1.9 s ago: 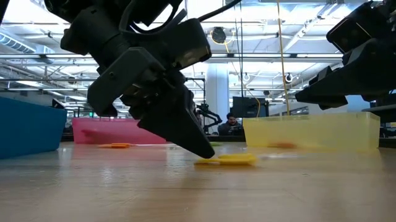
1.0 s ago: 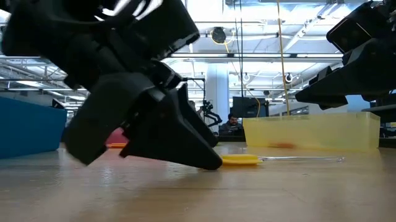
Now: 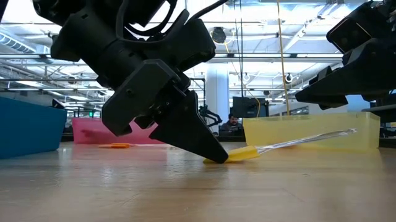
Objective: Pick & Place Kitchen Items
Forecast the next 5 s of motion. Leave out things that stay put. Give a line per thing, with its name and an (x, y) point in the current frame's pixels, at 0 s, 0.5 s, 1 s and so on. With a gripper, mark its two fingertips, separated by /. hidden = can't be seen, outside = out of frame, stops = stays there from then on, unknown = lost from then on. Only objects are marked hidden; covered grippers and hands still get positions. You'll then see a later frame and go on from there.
yellow spatula with clear handle: (280, 146) (277, 135) (274, 124) (274, 118) (278, 119) (282, 112) (287, 101) (288, 98) (286, 95) (277, 89) (268, 83)
robot's left gripper: (203, 183)/(203, 183) (216, 151)/(216, 151) (229, 98)/(229, 98) (229, 97)/(229, 96) (229, 97)/(229, 97) (236, 87)/(236, 86) (239, 82)/(239, 82) (242, 79)/(242, 79) (248, 69)/(248, 69) (253, 60)/(253, 60) (237, 40)/(238, 39)
robot's right gripper: (311, 87)/(299, 94) (311, 87)/(299, 94) (304, 60)/(289, 67) (299, 103)/(288, 104) (300, 102)/(289, 106) (302, 100)/(290, 104) (300, 100)/(291, 103) (296, 101)/(295, 101) (294, 98)/(294, 98) (288, 84)/(288, 84) (278, 86)/(278, 87)

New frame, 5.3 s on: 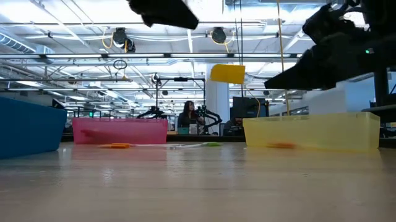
yellow spatula with clear handle: (262, 79) (287, 105) (300, 135) (312, 145) stops
orange spatula with clear handle: (140, 146) (140, 146) (140, 146) (140, 146) (140, 146) (140, 145) (141, 142) (149, 134) (186, 105) (222, 75) (236, 64)
robot's left gripper: (199, 28)/(200, 25) (148, 82)/(148, 84) (146, 86)/(146, 88) (144, 88)/(143, 89) (124, 116)/(119, 120) (119, 143)/(113, 148) (122, 148)/(118, 149) (128, 141)/(127, 142) (183, 106)/(183, 105) (226, 90)/(226, 89) (229, 88)/(230, 87)
robot's right gripper: (267, 83)/(267, 83) (287, 95)/(287, 95) (310, 124)/(311, 124) (284, 101)/(287, 101) (287, 77)/(283, 82) (315, 67)/(300, 76) (330, 68)/(310, 77) (309, 70)/(295, 76) (286, 55)/(279, 61) (266, 40)/(260, 47) (255, 38)/(251, 44)

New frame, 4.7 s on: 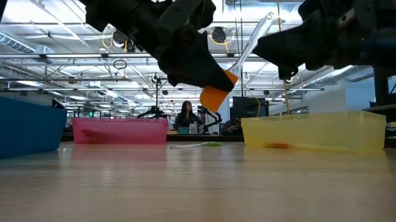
orange spatula with clear handle: (237, 64) (236, 64) (234, 65) (233, 67) (234, 67) (235, 65) (238, 61) (237, 86) (278, 88) (298, 103) (309, 121)
robot's left gripper: (229, 90)/(230, 89) (228, 89)/(229, 88) (225, 94)/(226, 93) (220, 100)/(221, 99) (200, 119)/(202, 118) (212, 109)/(212, 109) (222, 99)/(222, 99) (219, 100)/(223, 97) (215, 104)/(220, 101) stops
robot's right gripper: (257, 42)/(253, 48) (254, 34)/(250, 39) (246, 27)/(246, 28) (245, 29)/(245, 29) (245, 29)/(245, 30) (245, 28)/(245, 28) (244, 33)/(244, 33) (240, 54)/(240, 54) (274, 55)/(274, 54) (292, 81)/(293, 80) (292, 87)/(295, 85)

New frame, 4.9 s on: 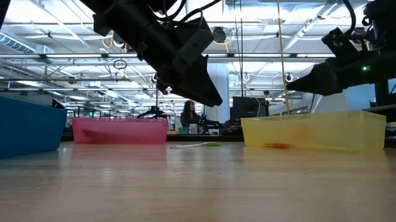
orange spatula with clear handle: (309, 117) (307, 136) (306, 143) stops
robot's left gripper: (215, 103)/(220, 102) (215, 103)/(220, 102) (209, 111)/(216, 109) (201, 145)/(208, 145) (212, 124)/(218, 123) (211, 143)/(217, 142) (211, 150)/(213, 149) (217, 145)/(217, 145) (214, 135)/(221, 135) (204, 142)/(212, 143) (211, 142)/(211, 142)
robot's right gripper: (293, 90)/(295, 88) (291, 63)/(294, 61) (291, 52)/(291, 53) (292, 58)/(291, 59) stops

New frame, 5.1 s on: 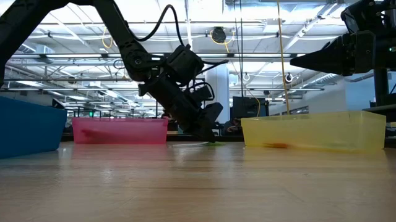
robot's left gripper: (211, 142)/(211, 142) (216, 129)/(223, 130) (210, 141)/(220, 142) (212, 146)/(213, 146) (217, 138)/(219, 138) (210, 139)/(218, 142) (214, 147)/(215, 147) (216, 147)/(218, 147) (214, 125)/(220, 129) (202, 139)/(208, 140) (202, 140)/(208, 142)

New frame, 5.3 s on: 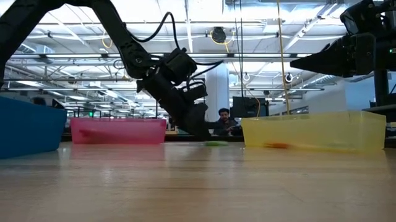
robot's left gripper: (204, 136)/(210, 138) (208, 135)/(212, 138) (207, 142)/(211, 145) (210, 143)/(211, 143) (210, 142)/(211, 142) (194, 142)/(197, 145) (194, 150)/(195, 150) (183, 153)/(183, 153) (155, 106)/(155, 106) (128, 86)/(128, 86) (125, 81)/(125, 82)
robot's right gripper: (292, 61)/(291, 62) (292, 63)/(291, 63) (292, 63)/(291, 63) (292, 63)/(291, 63) (292, 63)/(291, 63) (291, 60)/(288, 63) (229, 67)/(232, 67) (225, 119)/(225, 117) (214, 119)/(213, 115) (216, 133)/(215, 129) (220, 146)/(219, 144)

